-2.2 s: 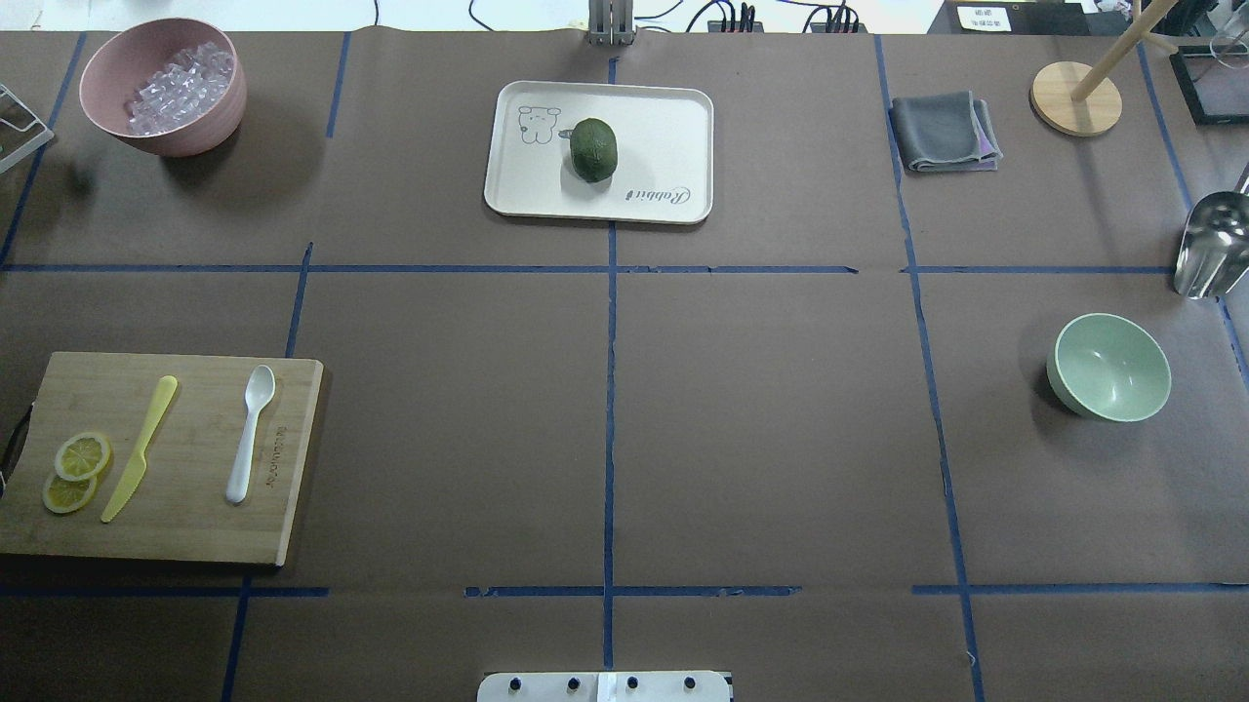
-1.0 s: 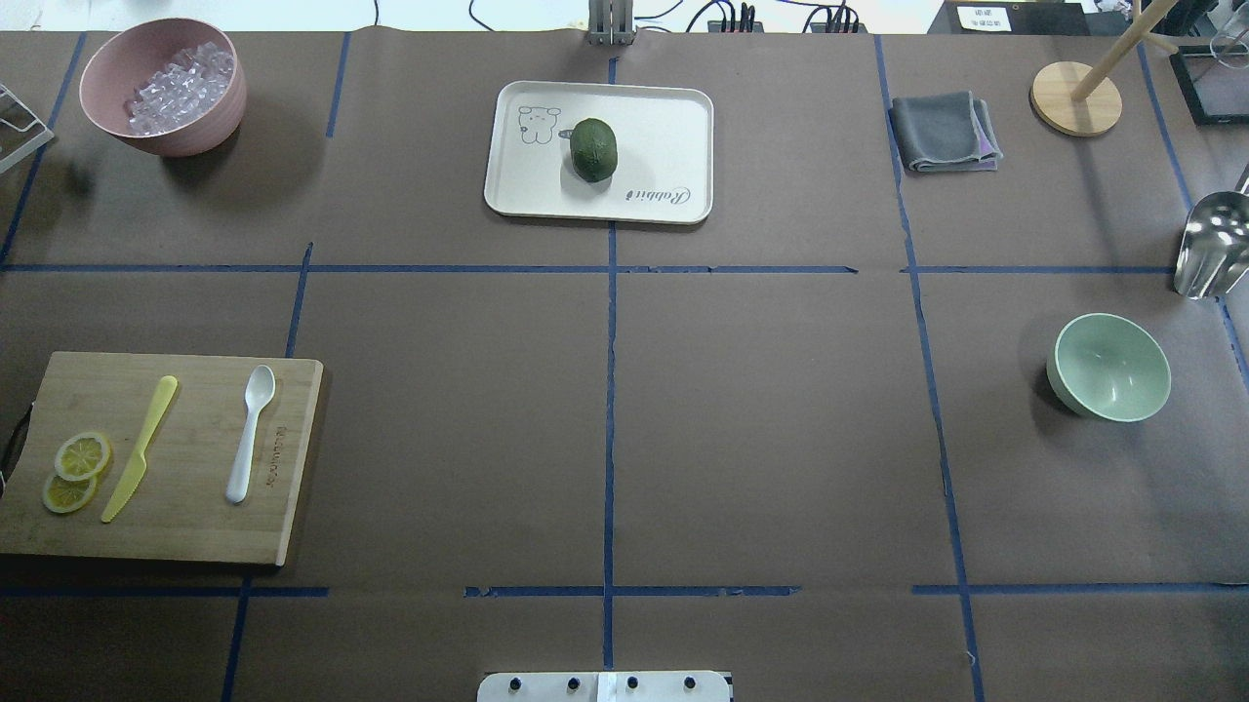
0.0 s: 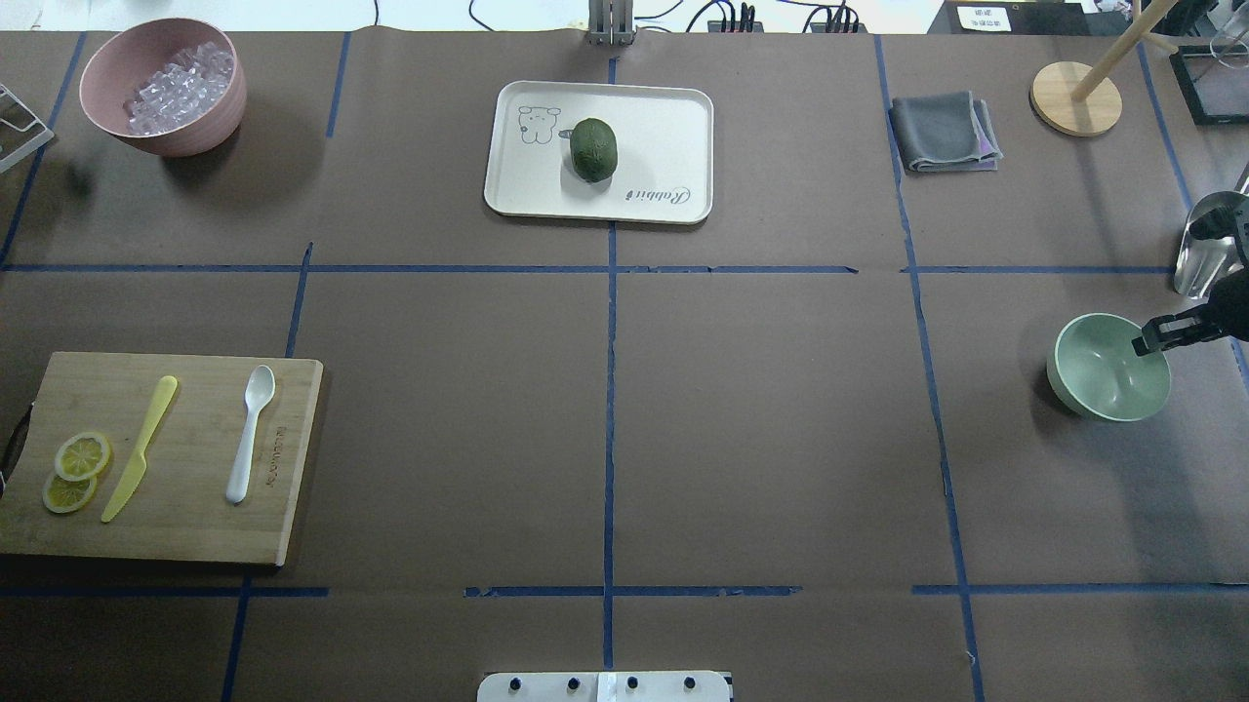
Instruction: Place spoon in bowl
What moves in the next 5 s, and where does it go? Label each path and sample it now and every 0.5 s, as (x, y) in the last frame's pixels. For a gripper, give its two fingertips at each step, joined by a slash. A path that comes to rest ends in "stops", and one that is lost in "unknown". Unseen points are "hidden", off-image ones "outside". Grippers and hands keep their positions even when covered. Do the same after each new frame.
green bowl: (1108, 367) (1069, 352) (911, 344) (753, 337) (660, 357) (638, 386) (618, 404) stops
robot's left gripper: outside outside outside outside outside outside outside outside outside outside outside/(8, 258)
robot's right gripper: (1124, 349)/(1148, 345) (1107, 333)/(1109, 332) (970, 287)/(973, 287) (795, 305)/(798, 306) (703, 377)/(707, 378) (686, 398)/(689, 399) (667, 412)/(670, 413) (649, 380)/(688, 388) (789, 269)/(870, 271) (1097, 225)/(1172, 203) outside

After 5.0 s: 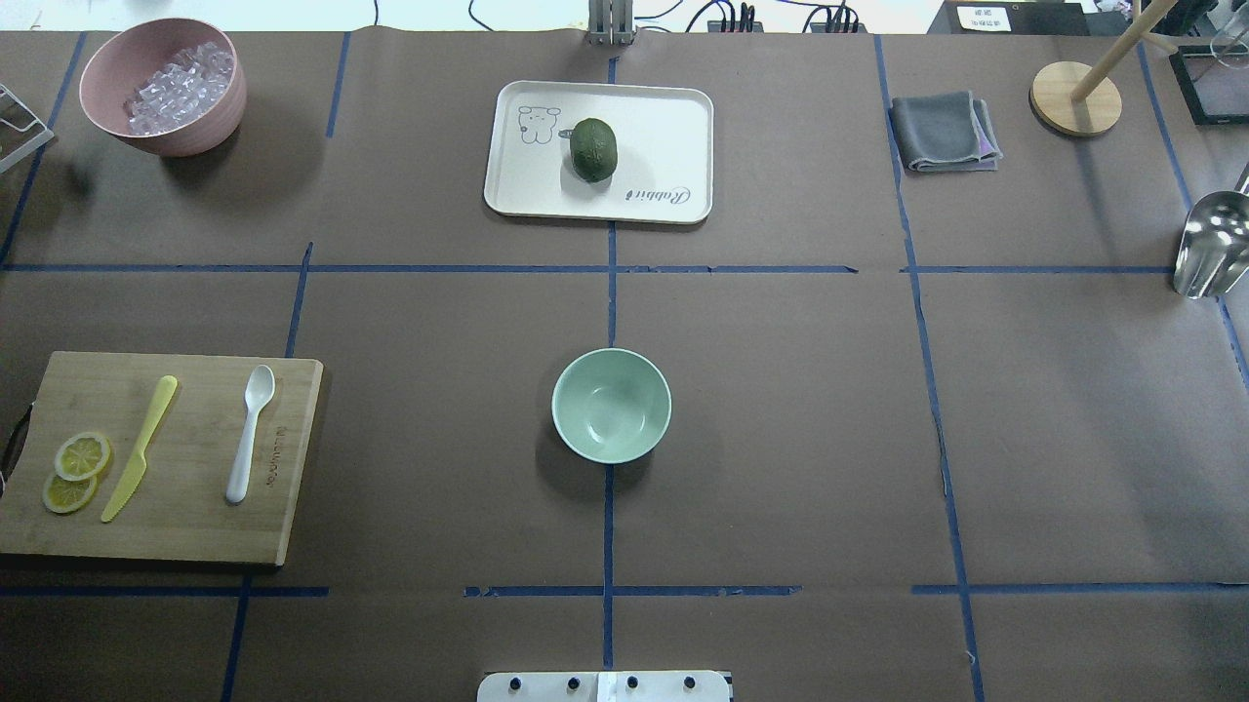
white spoon: (250, 431) (250, 431) (250, 431) (250, 431) (250, 431) (250, 431) (250, 431) (247, 430) (285, 414) (382, 397) (501, 410)
robot's left gripper: outside/(18, 261) (53, 314)/(131, 322) (161, 384)/(237, 390) (194, 405)/(263, 411) (218, 409)/(271, 414) (227, 416)/(269, 421) (233, 418)/(266, 422) (246, 420)/(257, 421) (271, 411)/(282, 413) (376, 381)/(388, 383) (520, 399)/(532, 399)

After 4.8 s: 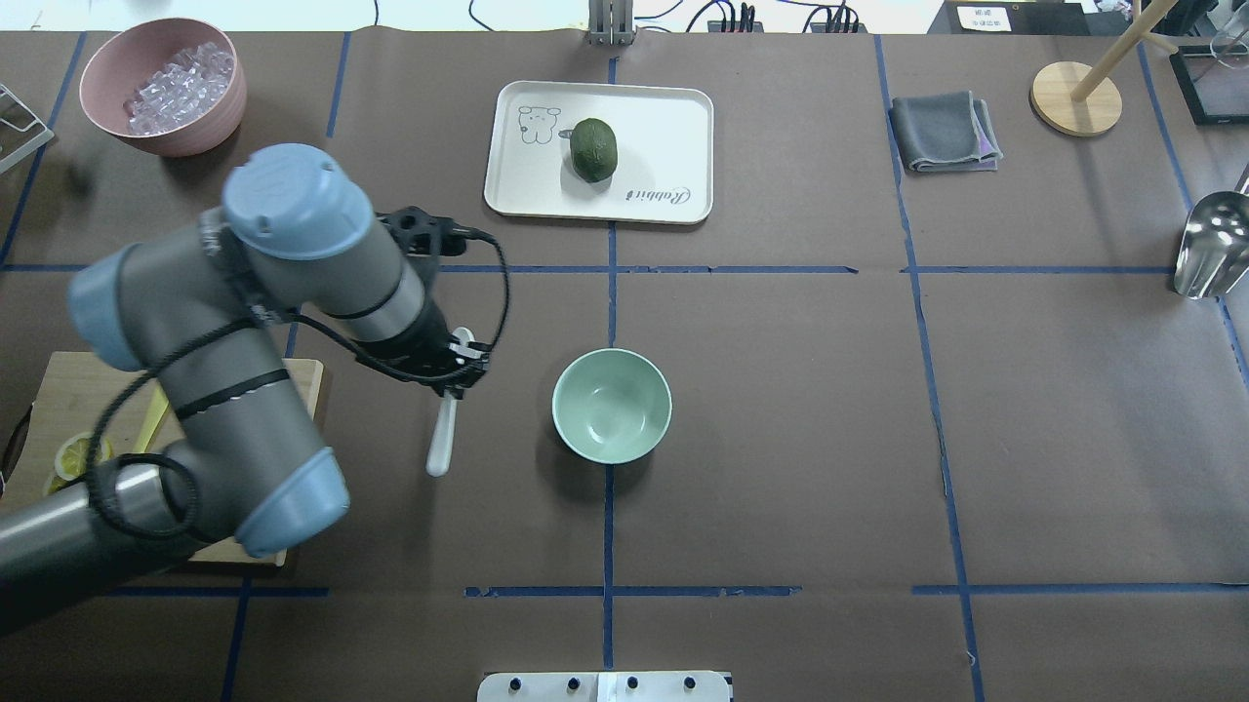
white spoon: (449, 400) (553, 421) (608, 432) stops
robot's left gripper: (448, 389)/(460, 390) (566, 409)/(579, 410) (609, 411)/(621, 411) (596, 410)/(634, 410) (544, 388)/(620, 389) (361, 329)/(436, 346) (55, 264)/(128, 290) outside outside outside outside

